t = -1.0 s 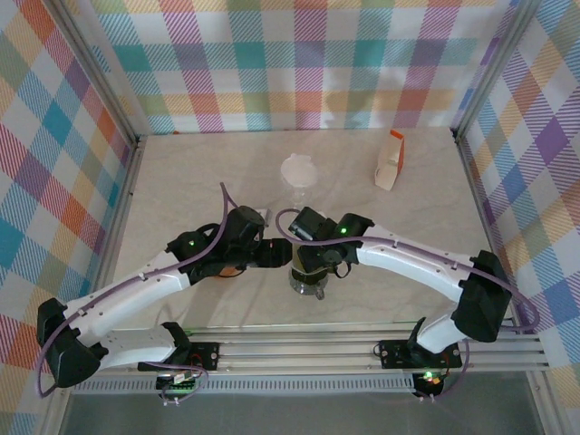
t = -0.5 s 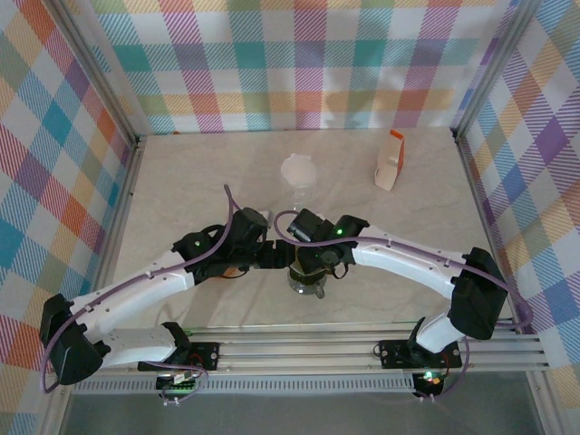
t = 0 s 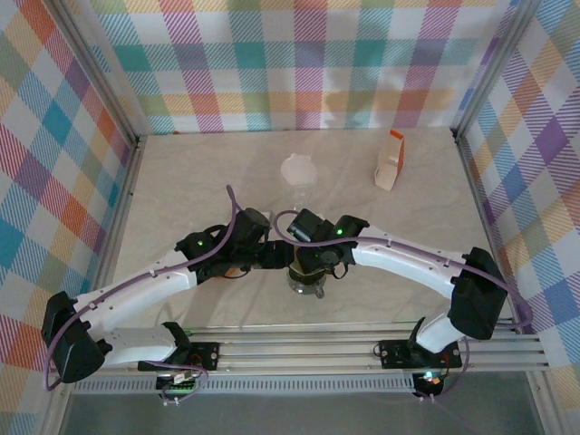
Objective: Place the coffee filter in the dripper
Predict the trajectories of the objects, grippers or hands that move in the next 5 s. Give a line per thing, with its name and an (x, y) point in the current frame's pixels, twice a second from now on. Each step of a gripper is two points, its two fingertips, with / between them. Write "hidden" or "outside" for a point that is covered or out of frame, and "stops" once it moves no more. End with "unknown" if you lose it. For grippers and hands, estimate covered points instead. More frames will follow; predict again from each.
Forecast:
robot's left gripper: (268, 253)/(290, 252) (269, 255)/(287, 255) (269, 256)/(287, 256) (269, 256)/(287, 256) (267, 255)/(288, 255) (251, 237)/(276, 235) (167, 226)/(184, 214) (164, 247)/(164, 246) (186, 265)/(186, 264) (200, 263)/(200, 263) (213, 261)/(213, 261)
robot's right gripper: (308, 260)/(329, 251) (306, 259)/(328, 251) (307, 254)/(330, 246) (317, 248)/(342, 240) (318, 241)/(344, 233) (330, 239)/(357, 233) (329, 247)/(356, 241) (340, 252)/(365, 246) (346, 251)/(371, 245) stops

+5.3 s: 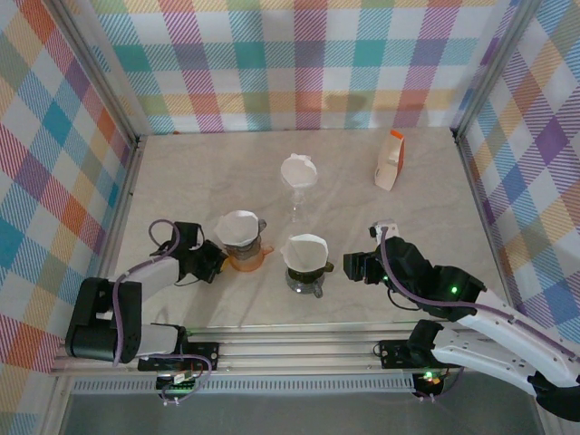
orange carafe with grey dripper and filter: (243, 240) (257, 237) stops
robot's left gripper: (227, 261)/(227, 261) (237, 254)/(237, 254) (194, 240)/(214, 217) (170, 224)/(201, 211) (172, 220)/(203, 213) stops
robot's right gripper: (347, 256)/(373, 251) (348, 256)/(374, 252) (353, 259)/(385, 256) (358, 261)/(391, 257) (359, 262)/(392, 258) (362, 262)/(396, 259) (360, 256)/(395, 253) (376, 222)/(409, 223) (383, 215)/(414, 215) (384, 208)/(414, 208) (384, 206)/(414, 207)

